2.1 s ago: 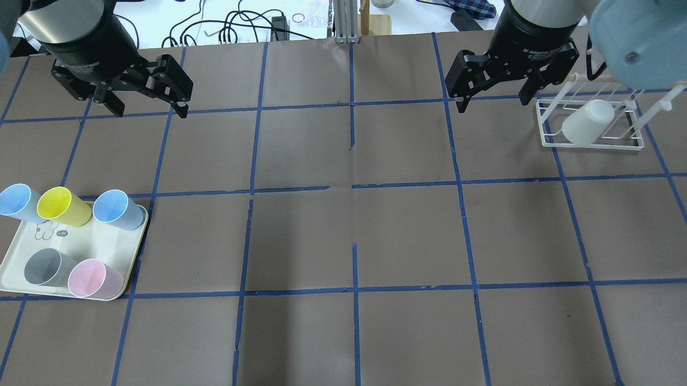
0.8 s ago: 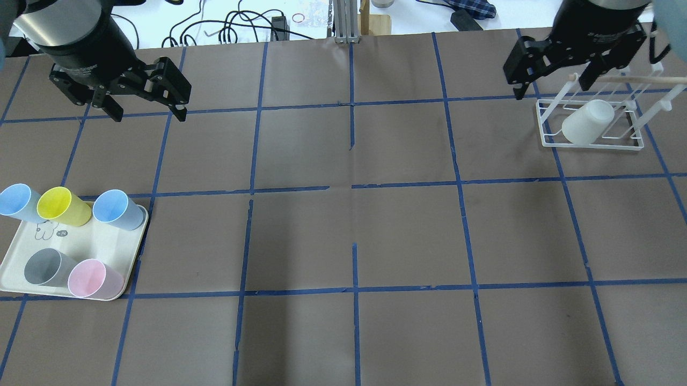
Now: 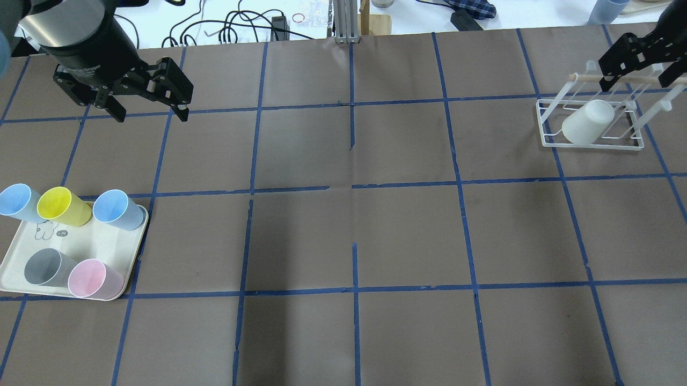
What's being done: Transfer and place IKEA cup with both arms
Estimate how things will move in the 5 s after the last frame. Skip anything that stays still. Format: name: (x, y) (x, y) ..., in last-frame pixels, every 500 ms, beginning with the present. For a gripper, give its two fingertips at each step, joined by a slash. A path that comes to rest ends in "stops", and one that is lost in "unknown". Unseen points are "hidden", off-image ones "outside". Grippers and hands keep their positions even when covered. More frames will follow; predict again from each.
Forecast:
white plastic cup: (587, 122) (587, 122) (587, 122) (587, 122) (587, 122) (588, 121) (591, 117) (606, 106) (593, 115) (541, 126) (504, 112)
robot's left gripper: (126, 118)/(184, 117) (128, 121)/(186, 120) (128, 119)/(185, 118) (125, 118)/(183, 118) (129, 117)/(186, 117) (130, 115)/(186, 115) (126, 110)/(184, 109) (123, 105)/(182, 105) (120, 95)/(180, 92) (122, 116)/(169, 96) (167, 141)/(192, 109)
robot's right gripper: (605, 87)/(660, 84) (579, 107)/(624, 105) (576, 117)/(619, 115) (574, 121)/(616, 120) (572, 121)/(611, 120) (574, 121)/(603, 120) (580, 111)/(610, 110) (595, 96)/(628, 95) (586, 110)/(618, 113) (539, 117)/(563, 133) (498, 84)/(510, 115)

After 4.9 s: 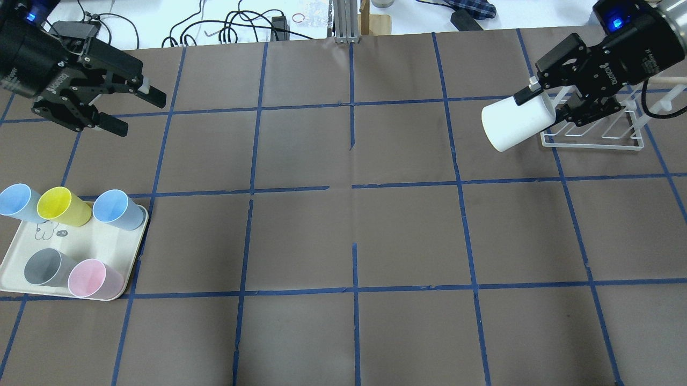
white plastic cup: (517, 121) (464, 88) (428, 84) (394, 79) (368, 76) (355, 76) (355, 77) (356, 78) (355, 73) (328, 77) (223, 162)
robot's left gripper: (146, 137)/(177, 107) (225, 137)/(234, 95) (282, 118)/(276, 68) (314, 122)/(304, 77) (342, 122)/(332, 77) (351, 118)/(345, 85) (354, 108)/(351, 93) (353, 101)/(352, 98) (349, 97)/(349, 95) (299, 104)/(299, 102) (217, 169)/(218, 168)
robot's right gripper: (505, 93)/(521, 121) (472, 63)/(478, 105) (434, 57)/(439, 102) (398, 49)/(404, 94) (370, 46)/(377, 91) (361, 47)/(369, 93) (361, 48)/(369, 94) (361, 49)/(369, 95) (372, 33)/(382, 98) (424, 39)/(432, 99) (466, 113)/(493, 148)

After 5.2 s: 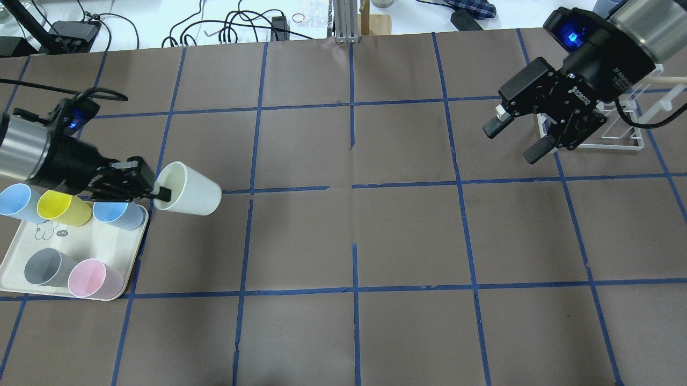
white plastic cup: (189, 190) (46, 248) hidden hidden (1, 264) (4, 265) stops
robot's left gripper: (174, 194)/(175, 194) (24, 246)/(25, 246) outside outside outside outside outside outside outside outside outside
robot's right gripper: (484, 133)/(519, 159) (518, 148)/(572, 154) (471, 130)/(530, 131) (458, 101)/(517, 103) (458, 104)/(517, 104) (460, 116)/(520, 116) stops

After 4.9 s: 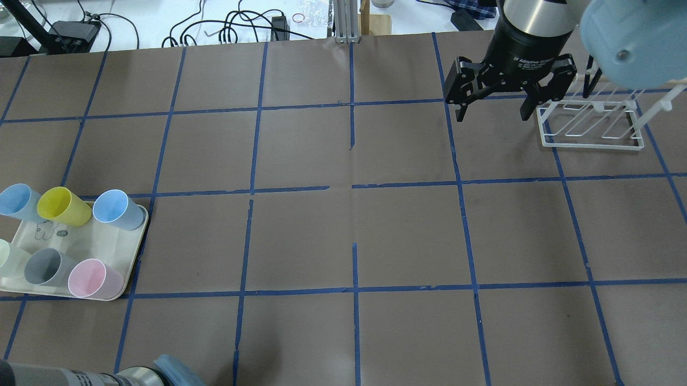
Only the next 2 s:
robot's left gripper: outside (16, 145)/(62, 146) (121, 135)/(174, 126) (150, 133)/(206, 127) (142, 123)/(199, 121)

